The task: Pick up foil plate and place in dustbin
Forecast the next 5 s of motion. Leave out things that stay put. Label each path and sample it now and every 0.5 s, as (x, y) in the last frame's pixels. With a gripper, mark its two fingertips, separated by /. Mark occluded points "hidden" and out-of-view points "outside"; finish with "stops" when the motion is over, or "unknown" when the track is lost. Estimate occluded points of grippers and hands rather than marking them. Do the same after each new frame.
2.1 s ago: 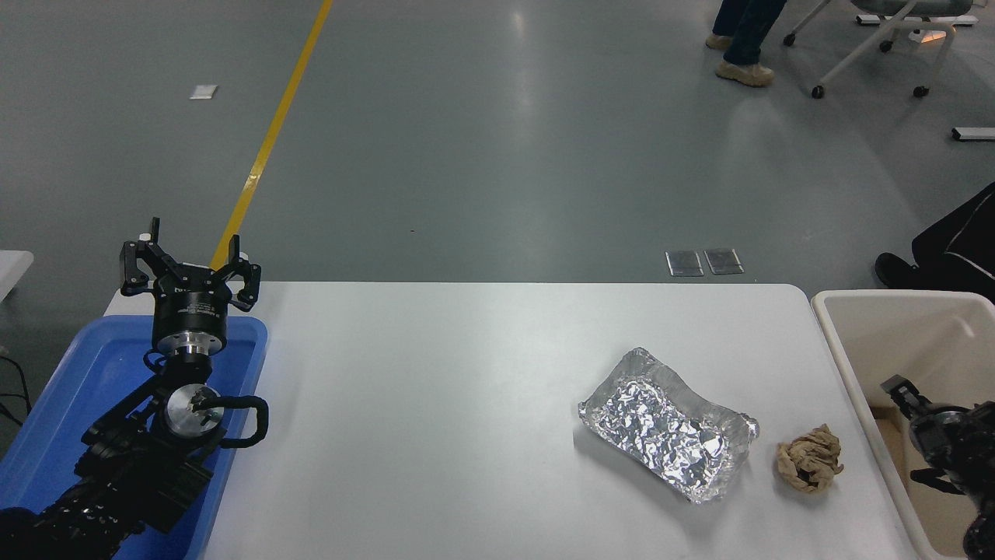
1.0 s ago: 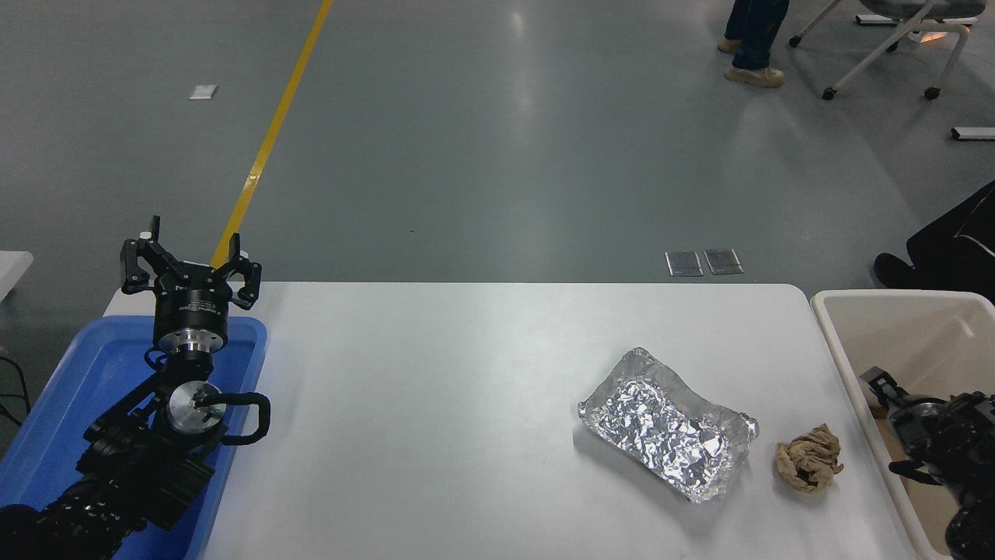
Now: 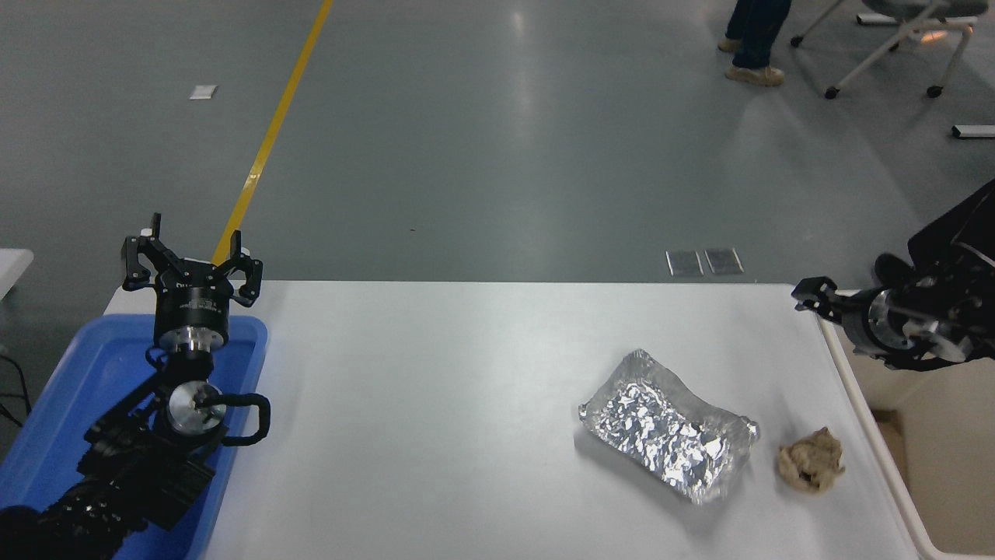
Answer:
crumpled foil plate: (667, 425) (667, 425) (667, 425) (667, 425) (667, 425) (667, 425) (667, 425) (667, 425) (669, 423) (678, 413) (728, 383)
robot's right gripper: (796, 303)/(852, 341) (748, 310)/(820, 334) (752, 287)/(836, 299) (777, 298)/(861, 311) (798, 385)/(876, 413) (783, 464)/(853, 511) (734, 460)/(790, 513) (720, 463)/(750, 493) (728, 473)/(728, 473) (743, 458)/(743, 458) (811, 419)/(811, 419)

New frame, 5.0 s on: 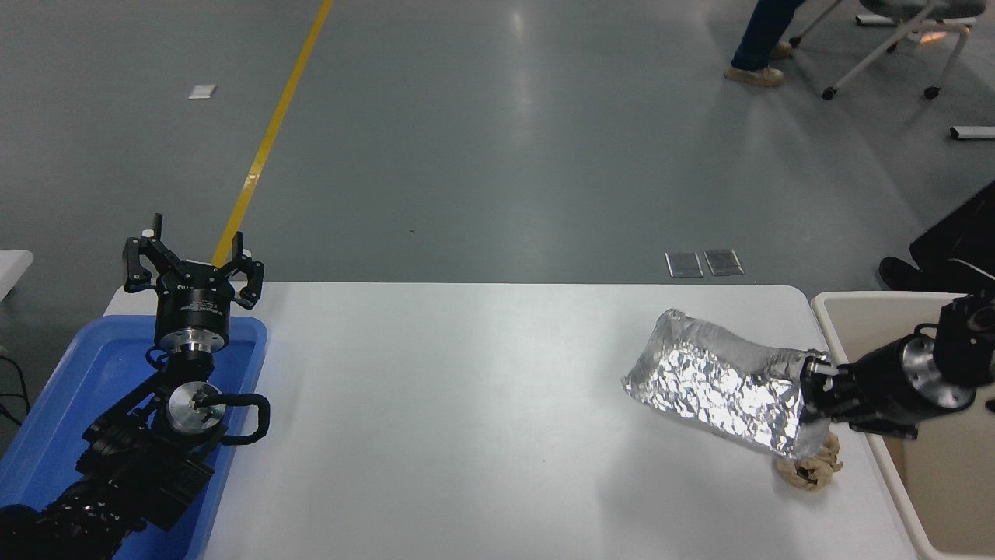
crumpled foil plate: (728, 384) (751, 335) (779, 311) (814, 299) (852, 280) (902, 296) (939, 369) hidden hidden hidden hidden
robot's right gripper: (809, 420)/(809, 420) (837, 356)/(837, 356) (852, 304)/(852, 304) (898, 312)/(898, 312) (926, 318)/(926, 318) (975, 348)/(975, 348) outside outside (945, 399)/(980, 461) (829, 303)/(876, 349) (741, 301)/(802, 334)

